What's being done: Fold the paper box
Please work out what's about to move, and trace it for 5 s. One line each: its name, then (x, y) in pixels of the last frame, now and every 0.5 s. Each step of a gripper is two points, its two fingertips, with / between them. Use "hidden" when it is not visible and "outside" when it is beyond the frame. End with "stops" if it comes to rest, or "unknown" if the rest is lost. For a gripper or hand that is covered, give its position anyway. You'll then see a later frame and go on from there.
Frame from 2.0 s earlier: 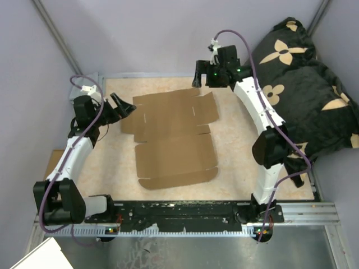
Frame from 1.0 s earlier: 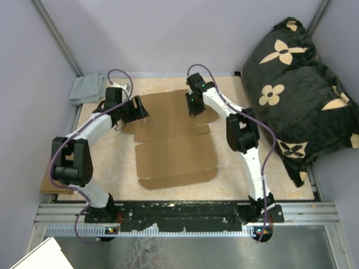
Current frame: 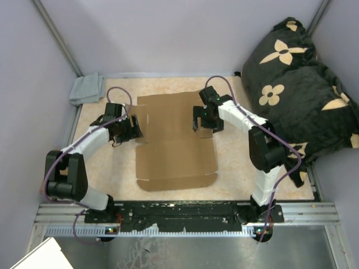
robot's left gripper: (129, 140)/(142, 136) (129, 142)/(141, 136) (135, 144)/(144, 139) (139, 141)/(144, 138) (144, 133)/(146, 132) (144, 133)/(144, 133) (144, 134)/(144, 134) (144, 134)/(144, 134) (145, 135)/(145, 135) (146, 135)/(146, 135) (150, 137)/(150, 137)
robot's right gripper: (196, 131)/(213, 132) (195, 137)/(212, 140) (195, 136)/(213, 140) (195, 136)/(213, 140) (195, 136)/(212, 140) (198, 136)/(215, 140) (197, 133)/(214, 137) (195, 130)/(211, 135) (184, 126)/(200, 130) (195, 131)/(204, 132) (196, 136)/(205, 136)

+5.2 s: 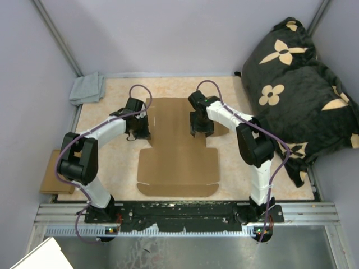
brown cardboard box blank: (179, 147) (179, 147) (179, 147) (179, 147) (179, 147) (181, 151) (183, 158) stops
robot's left gripper: (150, 138)/(150, 138) (149, 142)/(152, 142) (151, 139)/(155, 139) (156, 133)/(159, 132) (160, 140)/(162, 139) (159, 148)/(161, 147) (156, 152)/(158, 152) (149, 113)/(156, 111) (139, 112)/(146, 109) stops
robot's right gripper: (195, 136)/(206, 136) (194, 138)/(205, 138) (192, 135)/(204, 135) (190, 135)/(201, 135) (185, 139)/(197, 140) (186, 140)/(197, 141) (190, 149)/(202, 149) (194, 101)/(211, 103) (197, 103)/(213, 105) (200, 108)/(209, 109) (205, 110)/(207, 110)

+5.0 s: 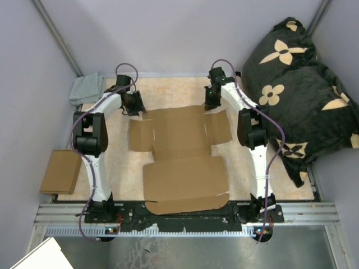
robot's left gripper: (139, 114)/(145, 112) (140, 115)/(146, 113) (143, 115)/(148, 113) (146, 115)/(148, 114) (156, 111)/(158, 110) (161, 112)/(163, 111) (161, 114)/(164, 113) (162, 115)/(164, 114) (159, 116)/(162, 115) (146, 106)/(149, 105) (148, 109)/(152, 108)
robot's right gripper: (206, 110)/(207, 110) (206, 110)/(207, 110) (204, 111)/(205, 111) (204, 113)/(206, 114) (203, 114)/(206, 114) (197, 113)/(208, 113) (195, 106)/(206, 107) (187, 114)/(198, 115) (188, 114)/(199, 114) (199, 107)/(212, 106) (206, 106)/(206, 106)

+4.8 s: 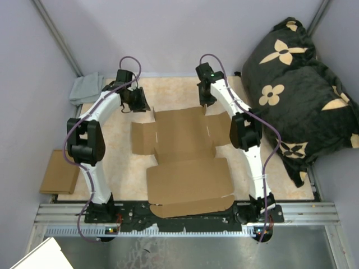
brown cardboard box blank: (187, 161) (186, 164) (181, 163) (179, 163) (178, 162) (178, 162) (180, 162) (182, 161) stops
robot's left gripper: (146, 110)/(149, 109) (157, 99)/(162, 98) (172, 93)/(177, 95) (165, 103)/(170, 106) (170, 105)/(174, 108) (169, 114)/(170, 114) (177, 116)/(177, 116) (175, 117)/(175, 117) (170, 114)/(170, 114) (166, 115)/(166, 115) (165, 116)/(165, 116)
robot's right gripper: (205, 106)/(208, 106) (207, 109)/(207, 109) (205, 106)/(205, 106) (204, 107)/(204, 107) (203, 107)/(203, 106) (203, 108)/(204, 107) (229, 97)/(239, 96) (219, 106)/(223, 107) (205, 109)/(208, 108) (201, 114)/(204, 112) (199, 115)/(202, 113)

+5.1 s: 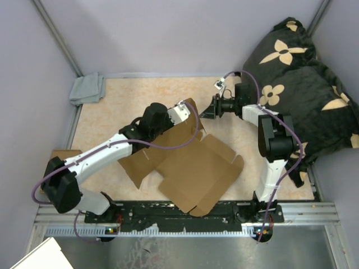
brown cardboard box blank: (182, 159) (180, 158) (180, 159) (183, 161) (183, 163) (181, 164) (181, 165) (181, 166) (181, 168) (182, 170) (176, 168)
robot's left gripper: (165, 116)/(165, 116) (166, 117)/(166, 117) (166, 120)/(166, 120) (166, 122)/(166, 122) (165, 122)/(165, 122) (166, 122)/(166, 122) (169, 122)/(169, 122) (170, 126)/(170, 126) (171, 128)/(171, 128) (168, 130)/(168, 130) (162, 128)/(162, 128)
robot's right gripper: (199, 116)/(201, 114) (201, 125)/(202, 121) (201, 121)/(201, 116) (209, 114)/(211, 111) (208, 95)/(210, 93) (196, 113)/(196, 112) (197, 124)/(196, 122) (198, 123)/(197, 122) (202, 127)/(200, 125) (203, 126)/(201, 124) (208, 112)/(207, 109)

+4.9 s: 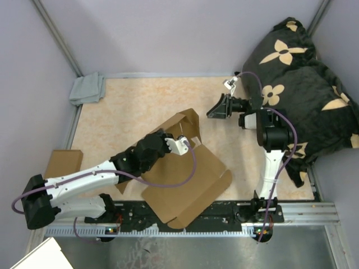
brown cardboard box blank: (176, 169) (176, 162) (176, 162) (177, 163) (177, 163) (177, 163) (178, 163) stops
robot's left gripper: (162, 129)/(162, 129) (165, 126)/(165, 126) (165, 127)/(165, 127) (164, 129)/(164, 129) (164, 129)/(164, 129) (164, 129)/(164, 129) (164, 131)/(164, 131) (165, 130)/(165, 130) (167, 131)/(167, 131) (168, 131)/(168, 131) (169, 132)/(169, 132)
robot's right gripper: (207, 115)/(206, 113) (214, 37)/(224, 33) (218, 65)/(235, 64) (201, 101)/(207, 98) (189, 116)/(192, 110) (194, 125)/(196, 119) (193, 126)/(195, 118) (191, 126)/(193, 118) (191, 129)/(192, 122) (190, 133)/(192, 127) (186, 129)/(189, 123)

